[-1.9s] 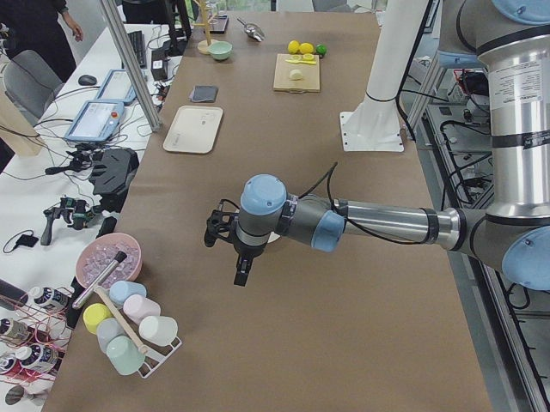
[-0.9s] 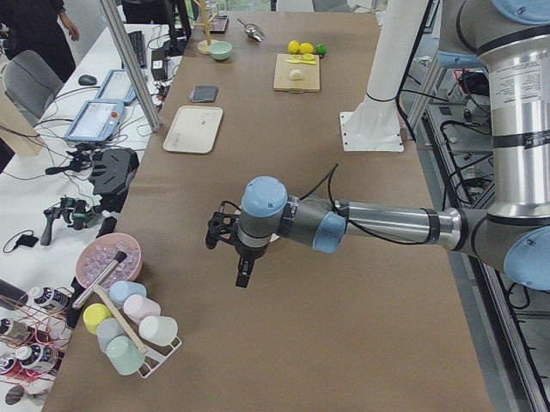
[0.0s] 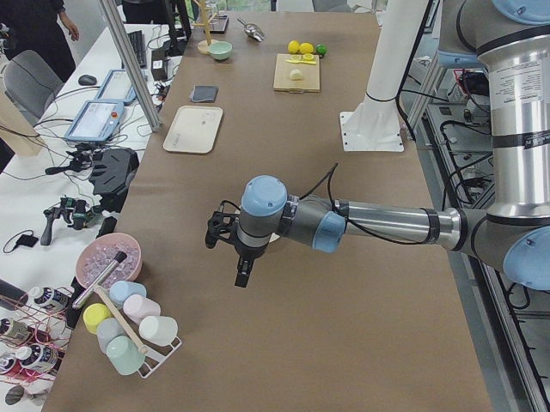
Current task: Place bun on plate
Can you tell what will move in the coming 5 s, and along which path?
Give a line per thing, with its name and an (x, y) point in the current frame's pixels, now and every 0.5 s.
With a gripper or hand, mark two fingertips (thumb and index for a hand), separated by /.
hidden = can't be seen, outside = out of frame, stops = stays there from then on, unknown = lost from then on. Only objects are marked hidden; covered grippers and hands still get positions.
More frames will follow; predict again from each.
round cream plate: (259, 221) (259, 221) (259, 221) (259, 221) (259, 221) (259, 221) (259, 221) (259, 221) (259, 221) (258, 203) (256, 173)
robot's left gripper: (240, 281)/(248, 252) (238, 278)/(246, 249) (236, 276)/(245, 247) (235, 276)/(245, 247) (234, 277)/(244, 248) (240, 262)/(248, 234) (246, 250)/(251, 225) (249, 250)/(253, 226) (252, 250)/(256, 229) (256, 244)/(258, 238) (259, 229)/(259, 228)
robot's right gripper: (275, 1)/outside (275, 1)/outside (275, 0)/outside (275, 0)/outside outside (270, 4)/outside (265, 20)/(266, 13) (269, 38)/(270, 32) (271, 44)/(272, 37) stops

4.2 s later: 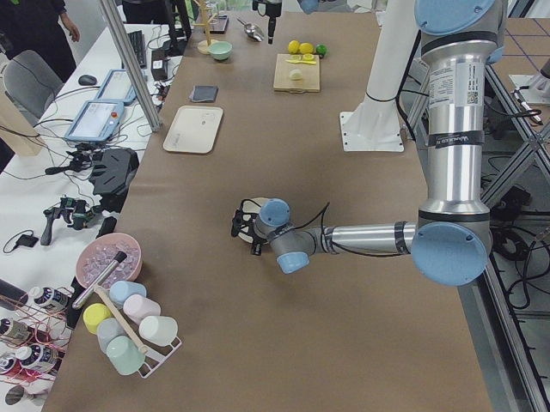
round cream plate: (260, 221) (258, 191) (256, 162) (255, 133) (259, 112) (264, 117) (269, 122) (273, 125) (278, 127) stops
bystander's hand: (70, 38)/(75, 42) (70, 37)/(75, 42) (70, 37)/(75, 41) (70, 37)/(74, 41) (68, 37)/(72, 41) (67, 35)/(71, 39) (66, 33)/(71, 37) (62, 32)/(66, 36) (56, 30)/(61, 34) (51, 30)/(57, 34) (49, 32)/(55, 36)
robot's left gripper: (254, 251)/(258, 232) (260, 240)/(261, 239) (253, 209)/(253, 208) (252, 150)/(252, 149) (262, 126)/(262, 125) (263, 128)/(263, 127) (269, 137)/(269, 136) (281, 142)/(281, 142) (282, 143)/(282, 142) (281, 149)/(281, 134) (274, 151)/(275, 134)
robot's right gripper: (271, 44)/(272, 37) (271, 44)/(272, 37) (272, 46)/(273, 39) (278, 57)/(277, 49) (286, 68)/(285, 59) (293, 75)/(291, 66) (295, 77)/(293, 68) (296, 77)/(294, 69) (296, 78)/(295, 72) (296, 75)/(296, 73) (290, 76)/(290, 75)

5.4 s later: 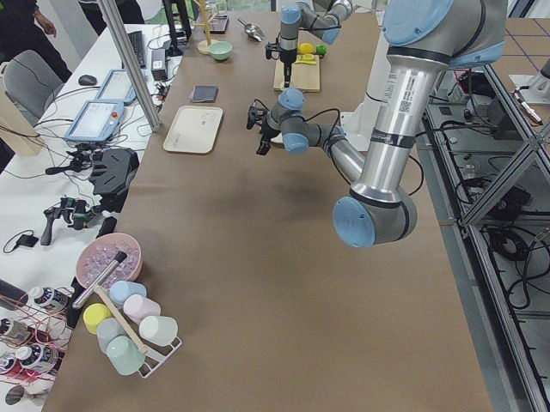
pale round bun: (286, 87) hidden hidden hidden (284, 118) stops
robot's left gripper: (259, 153)/(262, 135) (248, 164)/(251, 144) (246, 167)/(249, 148) (243, 168)/(245, 149) (236, 175)/(239, 155) (219, 213)/(229, 191) (211, 251)/(224, 225) (232, 288)/(242, 259) stops
robot's right gripper: (287, 87)/(287, 86) (284, 109)/(284, 108) (283, 119)/(284, 113) (282, 122)/(283, 111) (272, 95)/(275, 85) (263, 42)/(264, 32) (268, 5)/outside (278, 4)/outside stops

